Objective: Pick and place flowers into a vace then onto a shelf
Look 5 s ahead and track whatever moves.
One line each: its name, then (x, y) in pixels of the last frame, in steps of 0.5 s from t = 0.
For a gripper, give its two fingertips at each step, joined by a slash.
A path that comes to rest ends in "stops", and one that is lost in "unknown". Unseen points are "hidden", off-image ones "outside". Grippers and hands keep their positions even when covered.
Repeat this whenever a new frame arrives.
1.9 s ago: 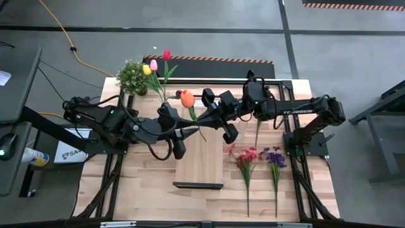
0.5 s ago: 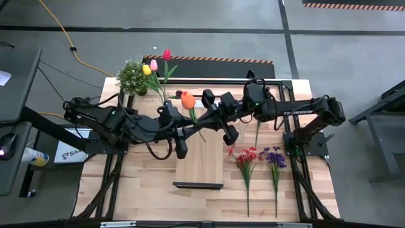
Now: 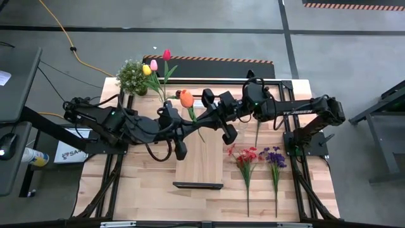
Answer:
orange tulip: (191, 113) (190, 110) (185, 104) (180, 99) (164, 87) (154, 82) (156, 77) (155, 81) (154, 86) (155, 89) (158, 89)
robot's left gripper: (200, 123)/(201, 125) (197, 118)/(198, 120) (195, 115)/(196, 116) (189, 108)/(190, 109) (172, 92)/(173, 92) (162, 86)/(164, 87) (161, 81)/(162, 81) (159, 84)/(160, 84) (158, 87)/(159, 87) (159, 89)/(161, 89) (161, 91)/(162, 91)
robot's right gripper: (195, 125)/(195, 124) (195, 126)/(192, 120) (196, 128)/(191, 118) (208, 111)/(204, 100) (231, 107)/(227, 95) (229, 99)/(228, 87) (228, 90)/(228, 79) (228, 86)/(229, 75) stops

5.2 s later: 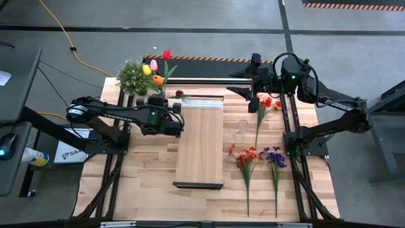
robot's left gripper: (162, 92)/(163, 92) (164, 93)/(165, 93) (163, 94)/(166, 95) (161, 97)/(164, 97) (160, 95)/(163, 95) (160, 95)/(164, 95) (161, 95)/(164, 95) (161, 95)/(165, 96) (159, 99)/(170, 100) (160, 109)/(171, 110) (163, 109)/(172, 110)

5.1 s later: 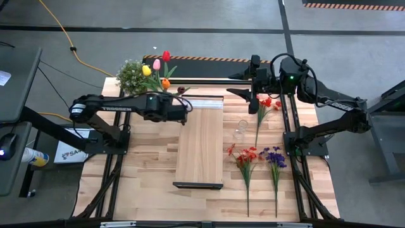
red flower sprig: (263, 115) (263, 115) (263, 115) (263, 115) (263, 115) (263, 115) (263, 115) (263, 115) (263, 115) (261, 115) (261, 107)
robot's left gripper: (164, 111)/(174, 113) (173, 121)/(181, 125) (179, 130)/(185, 134) (177, 130)/(182, 136) (166, 122)/(171, 129) (167, 121)/(171, 127) (167, 115)/(172, 122) stops
robot's right gripper: (228, 89)/(229, 78) (234, 99)/(235, 89) (249, 107)/(251, 99) (264, 113)/(269, 106) (260, 112)/(267, 108) (264, 113)/(271, 109) (258, 120)/(265, 119) (255, 117)/(262, 117) (255, 120)/(262, 120) (256, 118)/(260, 117) (257, 111)/(257, 111)

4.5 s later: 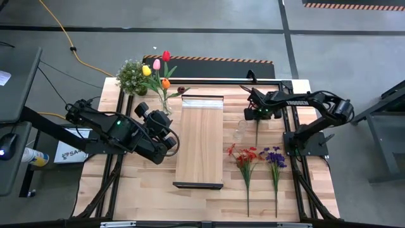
red flower sprig: (261, 115) (261, 107) (262, 95) (263, 83) (263, 72) (258, 78) (252, 78) (248, 79) (247, 81) stops
robot's right gripper: (256, 118)/(260, 117) (257, 111)/(257, 111) (255, 96)/(255, 96) (255, 78)/(255, 78) (257, 79)/(257, 79) (251, 88)/(251, 88) (247, 89)/(247, 89) (243, 89)/(243, 89) stops

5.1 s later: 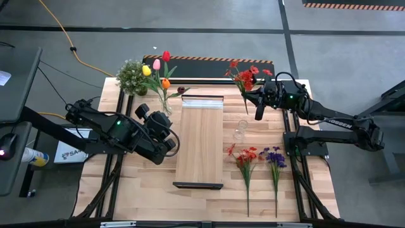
red flower sprig: (246, 82) (245, 82) (245, 82) (251, 87) (258, 92) (265, 97) (259, 98) (251, 101) (249, 101) (248, 102) (246, 107)
robot's right gripper: (242, 92)/(242, 92) (241, 95)/(241, 95) (241, 94)/(241, 94) (239, 100)/(239, 100) (245, 101)/(245, 101) (255, 104)/(255, 104) (250, 106)/(250, 106) (244, 107)/(244, 107) stops

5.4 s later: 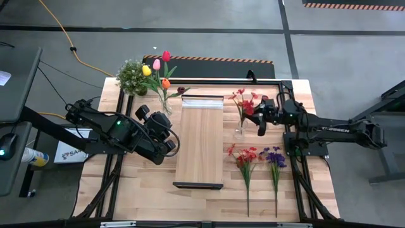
red flower sprig: (245, 110) (244, 115) (244, 120) stops
robot's right gripper: (242, 113)/(242, 110) (242, 122)/(242, 118) (242, 127)/(242, 124) (245, 128)/(244, 125) (250, 127)/(249, 124) (250, 129)/(249, 125) (250, 129)/(249, 126) (250, 129)/(249, 125) (256, 129)/(255, 126) (264, 127)/(261, 124) (270, 123)/(267, 119)

